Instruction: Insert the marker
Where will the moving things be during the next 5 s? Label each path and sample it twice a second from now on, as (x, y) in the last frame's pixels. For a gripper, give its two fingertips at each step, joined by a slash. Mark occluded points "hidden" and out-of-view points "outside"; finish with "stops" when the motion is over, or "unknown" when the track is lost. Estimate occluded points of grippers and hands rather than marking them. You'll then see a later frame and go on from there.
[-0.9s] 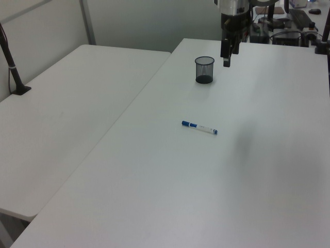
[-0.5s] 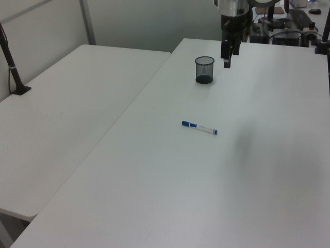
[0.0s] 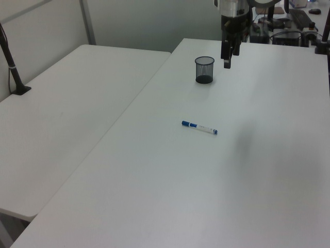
blue and white marker: (200, 128) (200, 128) (200, 128) (200, 128) (200, 128) (200, 127) (196, 113) (195, 72) (197, 44) (202, 46) (200, 55)
gripper: (236, 56)/(228, 67) (229, 63)/(222, 75) (212, 91)/(205, 104) (197, 112)/(189, 122) (192, 121)/(187, 126) (190, 123)/(187, 127) (187, 117)/(185, 119) (187, 68)/(184, 70) (191, 34)/(188, 35) (196, 36)/(193, 37) (199, 40)/(191, 43)

